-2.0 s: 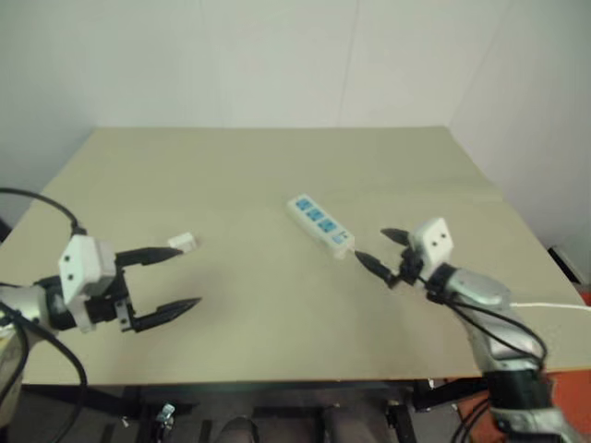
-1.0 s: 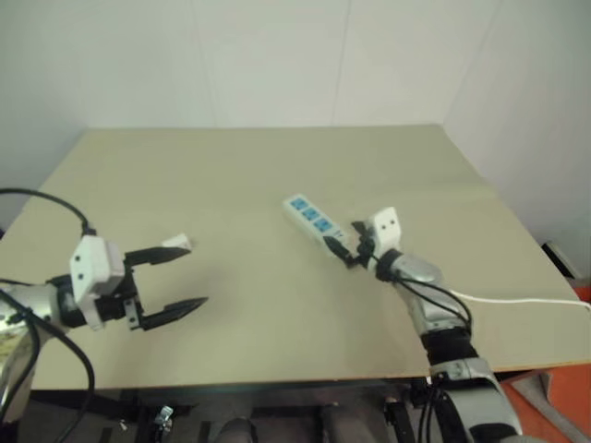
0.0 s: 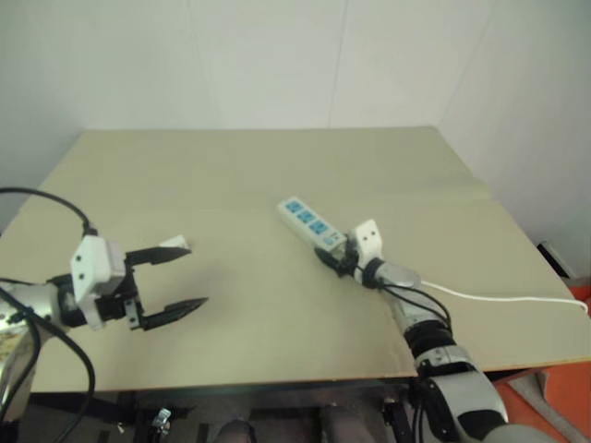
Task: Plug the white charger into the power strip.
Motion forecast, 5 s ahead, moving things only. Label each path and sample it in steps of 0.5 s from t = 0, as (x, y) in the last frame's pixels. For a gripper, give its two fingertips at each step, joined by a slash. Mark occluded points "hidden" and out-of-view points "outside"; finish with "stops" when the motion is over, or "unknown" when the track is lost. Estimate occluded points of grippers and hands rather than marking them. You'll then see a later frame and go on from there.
white power strip with blue sockets: (312, 227) (284, 269) (265, 297) (265, 297) (265, 297) (265, 296) (266, 295) stops
white charger: (174, 246) (171, 248) (169, 248) (169, 248) (169, 248) (171, 247) (176, 245) (181, 243) (220, 206) (271, 249) (295, 263)
left gripper: (192, 250)/(209, 297) (186, 242)/(201, 289) (179, 234)/(190, 276) (174, 234)/(188, 267) (168, 234)/(186, 257) (169, 237)/(186, 256) (178, 237)/(191, 254) (186, 237)/(197, 251) (238, 191)/(243, 202) (286, 229)/(286, 243) (310, 243)/(311, 258)
right gripper: (341, 234)/(314, 248) (319, 265)/(301, 292) (303, 284)/(293, 320) (302, 282)/(294, 318) (301, 280)/(295, 316) stops

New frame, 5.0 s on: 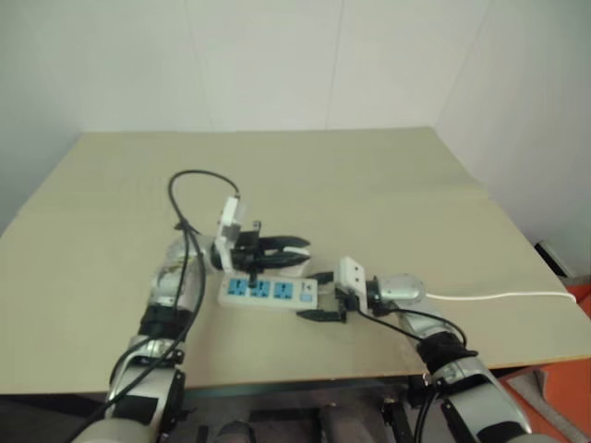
white charger: (295, 263) (296, 275) (293, 281) (290, 283) (293, 286) (289, 288) stops
left gripper: (310, 243)/(311, 258) (312, 257)/(312, 272) (308, 264)/(308, 278) (306, 266)/(306, 280) (310, 268)/(310, 282) (304, 270)/(305, 284) (299, 271)/(299, 284) (300, 273)/(300, 287) (303, 275)/(302, 289) (300, 276)/(301, 293) (292, 278)/(295, 300)

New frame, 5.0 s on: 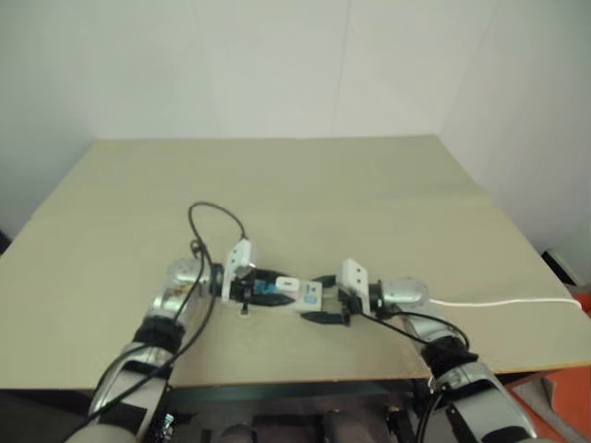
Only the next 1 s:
left gripper: (292, 278)/(295, 300) (295, 269)/(298, 303) (266, 237)/(268, 278)
right gripper: (309, 280)/(300, 315) (309, 280)/(299, 315) (325, 270)/(319, 305)

